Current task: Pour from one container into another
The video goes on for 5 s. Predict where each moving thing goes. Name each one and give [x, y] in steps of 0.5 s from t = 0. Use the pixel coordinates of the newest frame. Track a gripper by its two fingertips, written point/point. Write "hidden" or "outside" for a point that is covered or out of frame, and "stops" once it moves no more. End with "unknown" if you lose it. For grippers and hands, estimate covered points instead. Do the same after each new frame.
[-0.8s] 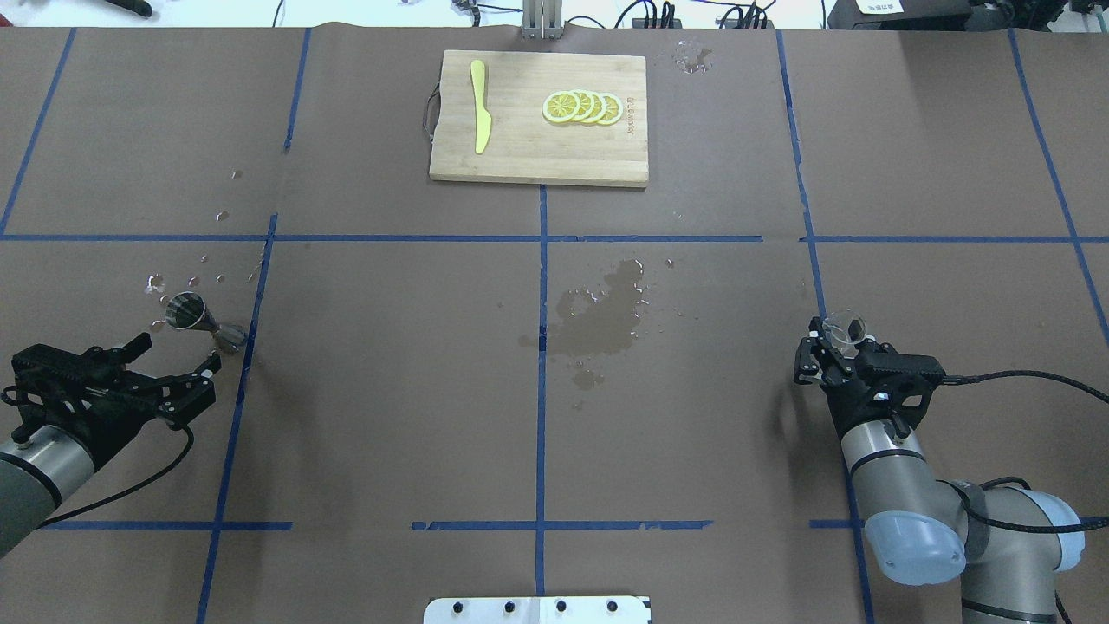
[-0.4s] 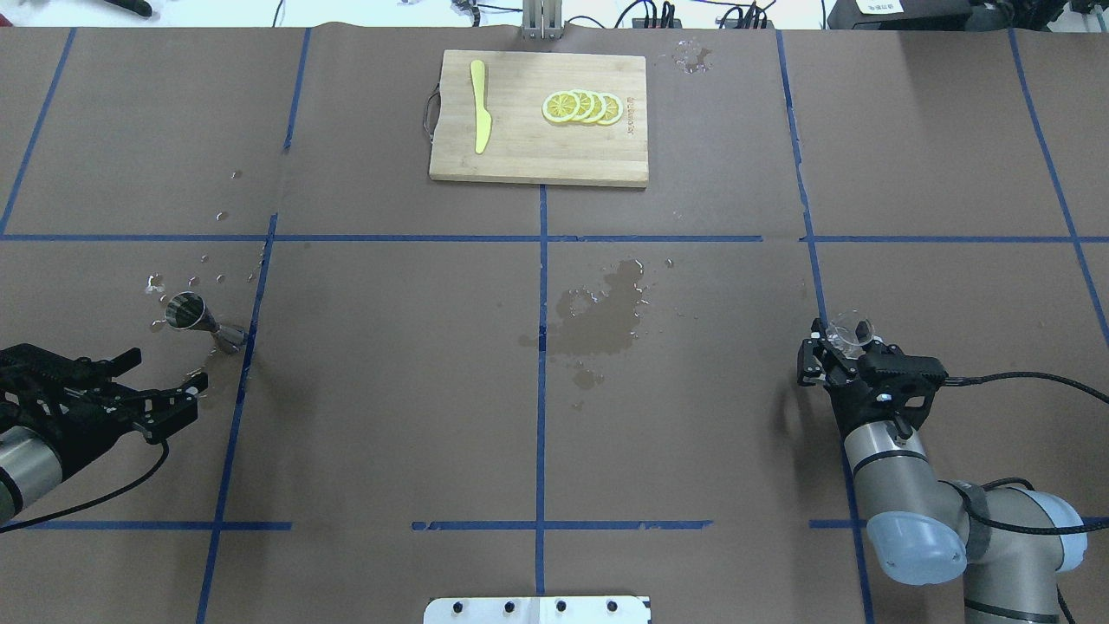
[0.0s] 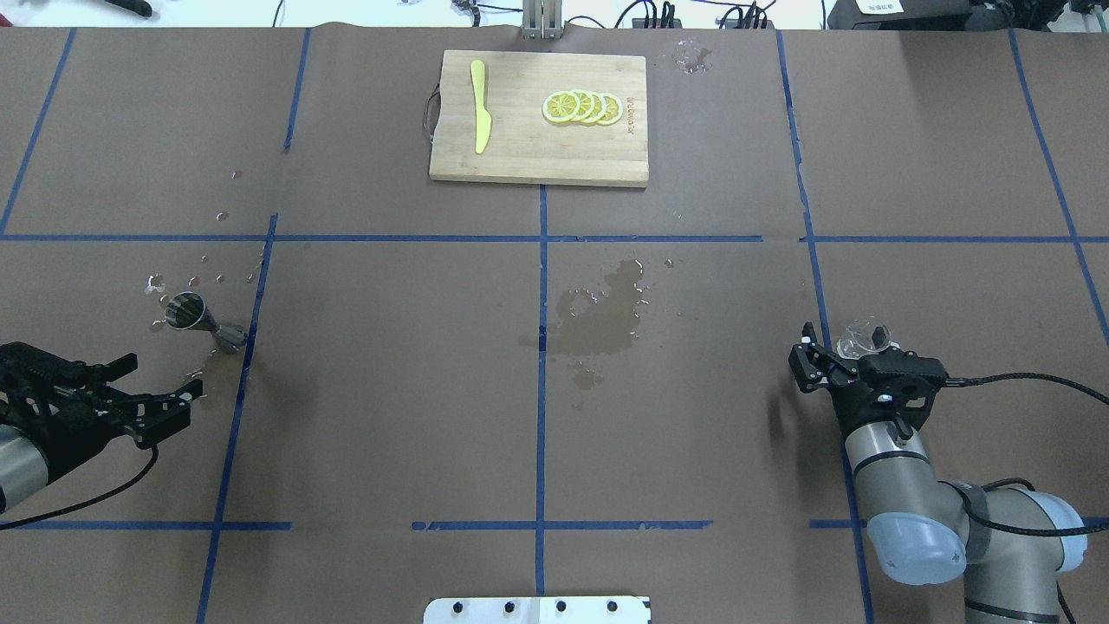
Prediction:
robot's left gripper: [141, 359]/[201, 384] [142, 362]/[202, 387] [138, 366]/[197, 393] [138, 368]/[197, 395] [135, 376]/[193, 405] [121, 357]/[179, 388] [20, 234]/[86, 276] [4, 170]/[73, 215] [37, 163]/[99, 205] outside/[44, 116] outside
robot's right gripper: [809, 326]/[874, 330] [810, 325]/[875, 329] [824, 329]/[890, 332] [830, 351]/[898, 352] [857, 399]/[926, 394] [882, 416]/[955, 409] [886, 410]/[960, 404] [928, 351]/[1008, 346] [1015, 285]/[1097, 274] [1083, 245]/outside outside

